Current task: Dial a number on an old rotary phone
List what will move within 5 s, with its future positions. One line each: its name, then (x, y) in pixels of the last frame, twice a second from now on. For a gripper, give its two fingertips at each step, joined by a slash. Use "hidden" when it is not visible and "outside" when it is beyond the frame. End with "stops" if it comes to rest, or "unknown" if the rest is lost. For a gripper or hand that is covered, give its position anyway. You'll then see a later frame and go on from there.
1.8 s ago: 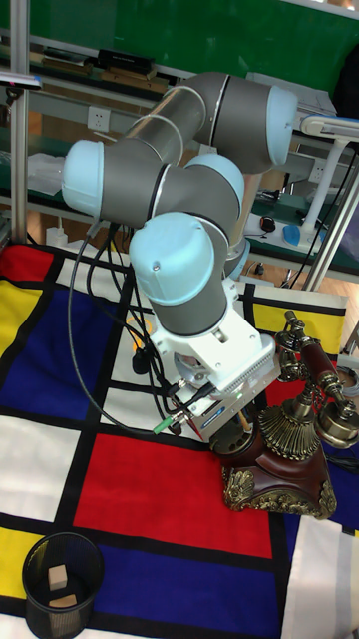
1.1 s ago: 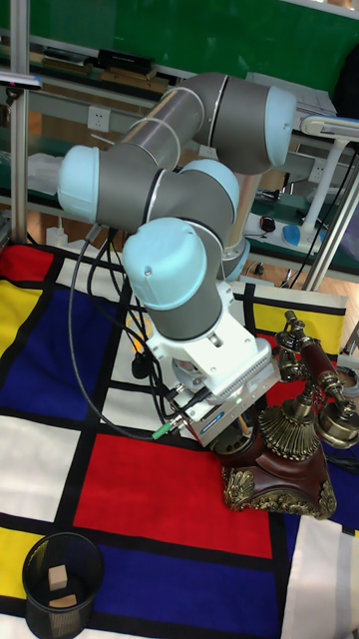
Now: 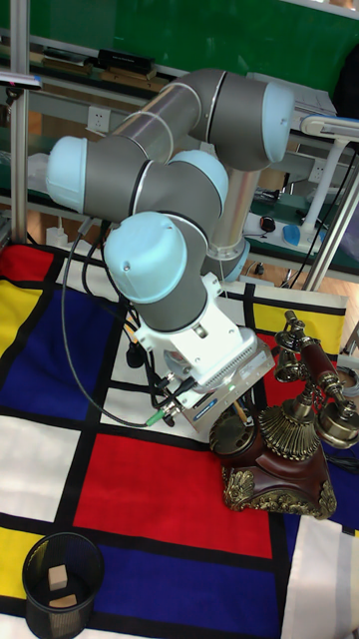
robot gripper: (243, 422)/(247, 419) (245, 420)/(249, 418) (246, 421)/(250, 418) (246, 427)/(249, 424) (246, 427)/(249, 424) (247, 425)/(249, 422) (247, 425)/(250, 421) (247, 427)/(250, 424) (247, 431)/(250, 427) (245, 437)/(248, 434) (239, 440)/(243, 437)

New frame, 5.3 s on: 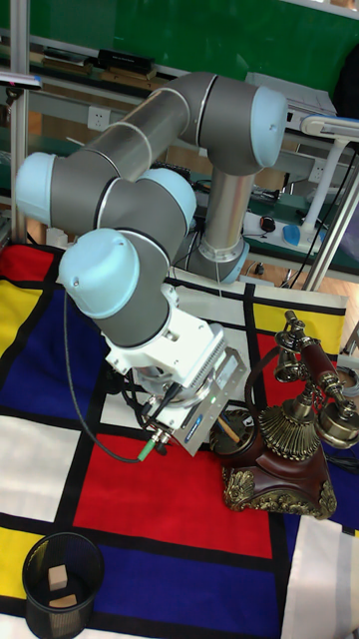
robot gripper: (236, 442)/(240, 439) (239, 433)/(242, 430) (242, 422)/(245, 419) (244, 418)/(248, 415) (245, 419)/(249, 416) (246, 419)/(250, 417) (246, 419)/(250, 417) (247, 421)/(251, 419) stops

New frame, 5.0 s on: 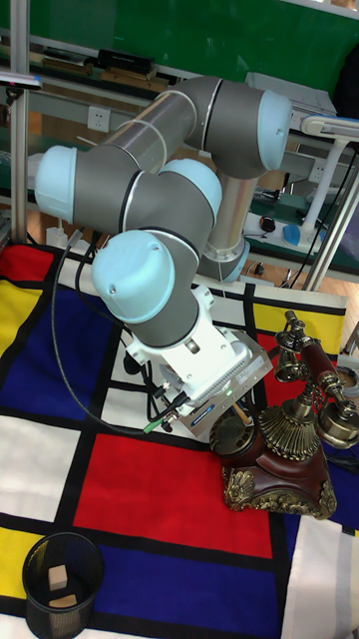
robot gripper: (246, 424)/(250, 422) (246, 421)/(250, 419) (246, 421)/(250, 419) (247, 423)/(251, 421) (247, 426)/(251, 423) (248, 428)/(252, 426) (248, 430)/(252, 428) (248, 431)/(252, 429) (247, 434)/(251, 431) (246, 436)/(250, 434) (244, 440)/(248, 438)

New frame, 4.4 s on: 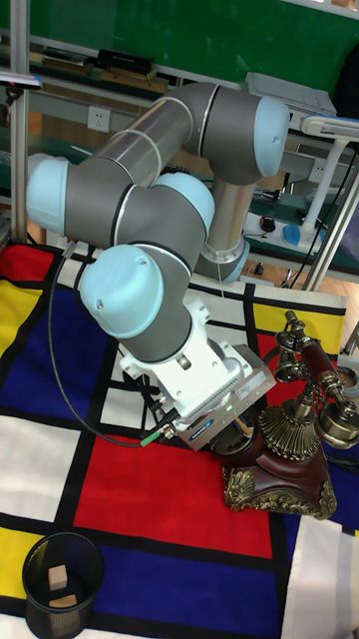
robot gripper: (247, 435)/(251, 433) (244, 439)/(248, 437) (242, 443)/(246, 441) (239, 447)/(243, 445) (237, 448)/(241, 446) (236, 449)/(240, 447) (235, 450)/(239, 447) (234, 450)/(238, 448) (233, 450)/(237, 448) stops

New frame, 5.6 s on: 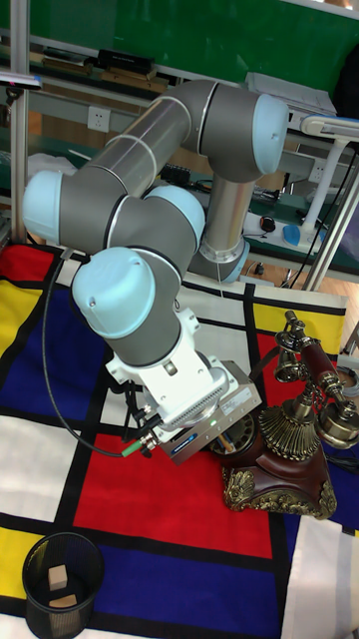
robot gripper: (228, 451)/(232, 449) (227, 452)/(231, 450) (226, 452)/(230, 450) (224, 452)/(228, 450) (223, 452)/(227, 450) (221, 452)/(225, 450) (220, 452)/(224, 449) (218, 451)/(222, 449) stops

